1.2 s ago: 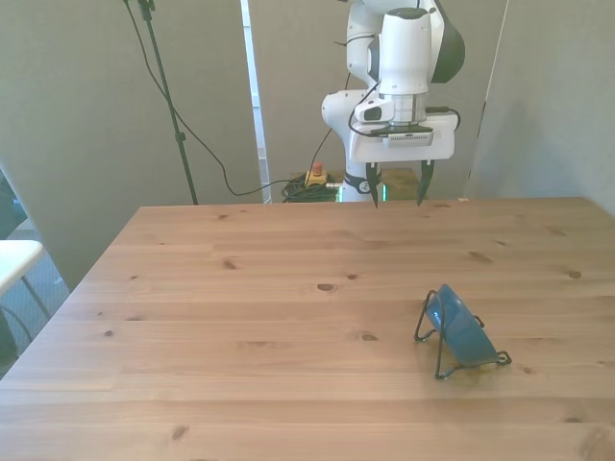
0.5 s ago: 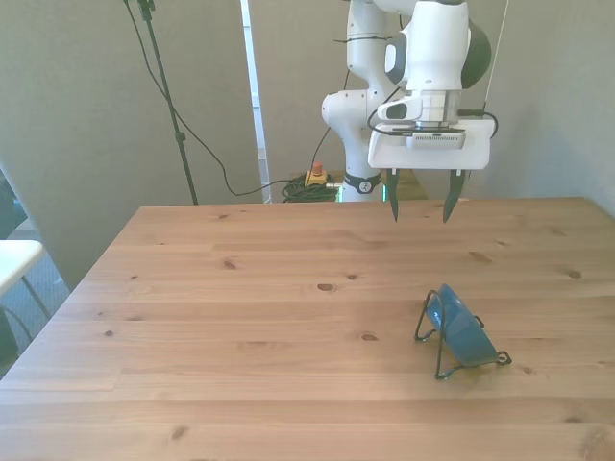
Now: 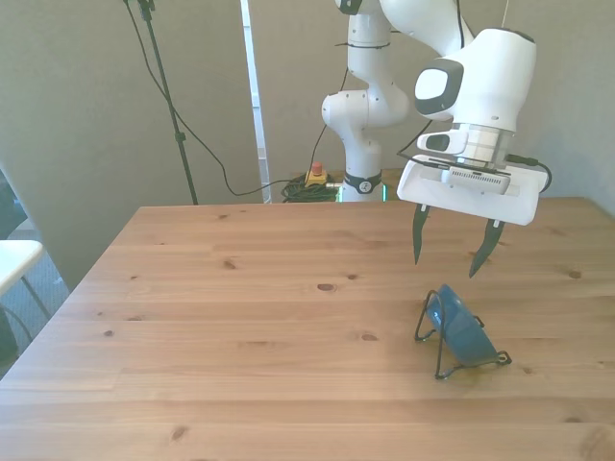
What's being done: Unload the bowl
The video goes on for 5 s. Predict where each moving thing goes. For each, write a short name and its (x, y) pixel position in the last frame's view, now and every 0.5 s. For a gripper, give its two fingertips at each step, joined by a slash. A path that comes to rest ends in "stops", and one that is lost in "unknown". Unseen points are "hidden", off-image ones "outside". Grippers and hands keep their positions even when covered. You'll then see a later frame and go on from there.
blue bowl: (461, 327) (461, 327) (461, 327) (461, 327) (461, 327) (464, 326) (468, 325) (467, 308) (453, 266) (425, 244) (378, 267)
gripper: (410, 244)/(458, 254) (426, 266)/(479, 283) (428, 281)/(481, 303) (424, 286)/(476, 312) (424, 286)/(475, 313) (429, 291)/(466, 312) (438, 297)/(453, 304) (440, 286)/(441, 287) (442, 246)/(442, 246) (387, 225)/(387, 225) (345, 260)/(345, 260)

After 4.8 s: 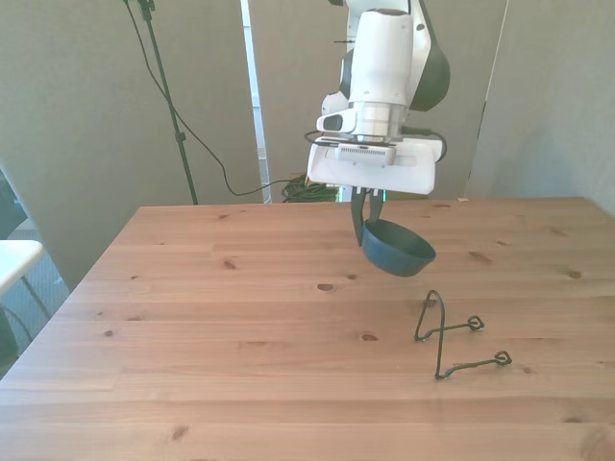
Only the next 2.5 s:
blue bowl: (397, 248) (351, 295) (341, 311) stops
gripper: (362, 242)/(362, 242) (321, 286)/(321, 286) (310, 309)/(310, 309) (312, 308)/(316, 310) (299, 277)/(322, 284) (319, 220)/(361, 226)

